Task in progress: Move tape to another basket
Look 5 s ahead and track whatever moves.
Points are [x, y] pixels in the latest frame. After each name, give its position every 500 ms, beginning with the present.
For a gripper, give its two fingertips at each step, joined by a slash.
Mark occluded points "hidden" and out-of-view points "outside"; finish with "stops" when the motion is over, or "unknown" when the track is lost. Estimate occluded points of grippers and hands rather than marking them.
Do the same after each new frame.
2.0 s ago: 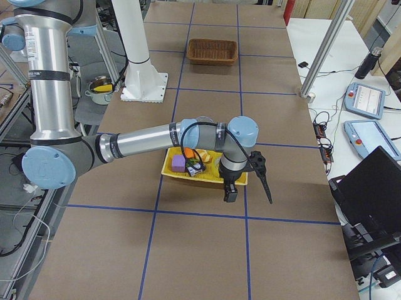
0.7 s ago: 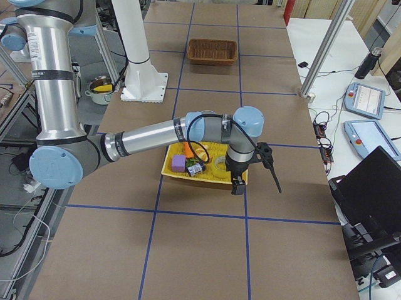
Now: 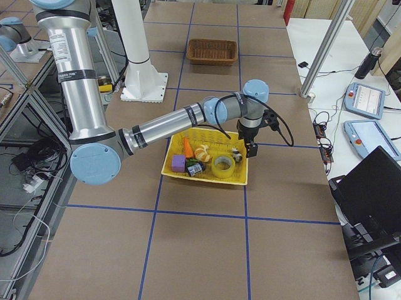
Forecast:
yellow tape roll: [223, 166] [223, 166] [223, 166] [223, 166] [222, 166] [224, 154] [229, 126] [235, 98] [232, 70] [225, 50] [221, 42]
right gripper: [251, 156]/[247, 150] [246, 161]/[240, 155] [240, 166]/[232, 160] [235, 170]/[228, 164] [230, 174]/[226, 167] [230, 164]/[227, 157] [235, 136]/[232, 129] [241, 108]/[237, 101] [238, 79]/[235, 73] [229, 59]/[227, 54] [222, 52]/[222, 47]

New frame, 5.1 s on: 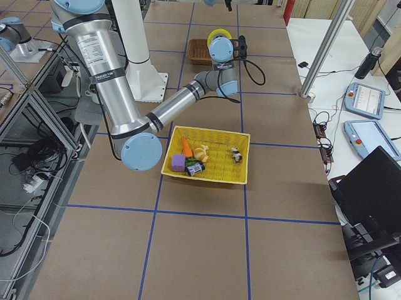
yellow tape roll: [219, 40] [210, 36] [201, 32] [197, 34] [196, 34] [202, 33] [212, 31] [221, 28] [226, 31] [230, 34] [227, 39]
right gripper: [220, 50]/[220, 44] [211, 46]/[211, 40] [201, 43]/[201, 36] [197, 45]/[197, 38] [196, 45]/[196, 38] [205, 52]/[205, 45] [219, 63]/[218, 54] [232, 73]/[232, 64] [250, 99]/[248, 91] [268, 128]/[265, 121] [269, 143]/[265, 137]
left gripper: [231, 11]/[228, 7] [220, 11]/[218, 14] [209, 11]/[208, 20] [203, 13]/[203, 22] [200, 15]/[200, 24] [205, 17]/[205, 24] [214, 18]/[213, 24] [222, 20]/[221, 24] [226, 26]/[225, 27] [229, 33]/[229, 30] [226, 39]/[226, 35]

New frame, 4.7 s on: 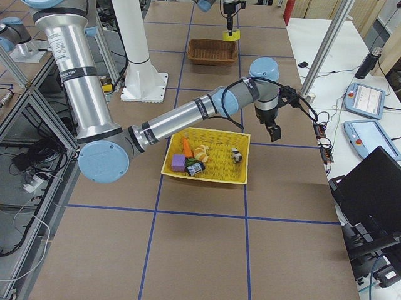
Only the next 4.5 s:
yellow tape roll: [231, 35] [224, 42] [217, 50] stops
right gripper: [276, 140]/[272, 134] [263, 145]/[259, 139] [250, 151]/[247, 144] [241, 163]/[239, 155] [234, 178]/[233, 170] [227, 193]/[226, 185] [221, 206]/[222, 197] [220, 212]/[220, 202] [219, 215]/[220, 205] [219, 216]/[219, 206]
left gripper: [230, 36]/[230, 32] [223, 42]/[223, 38] [216, 48]/[216, 44] outside outside outside outside outside outside outside

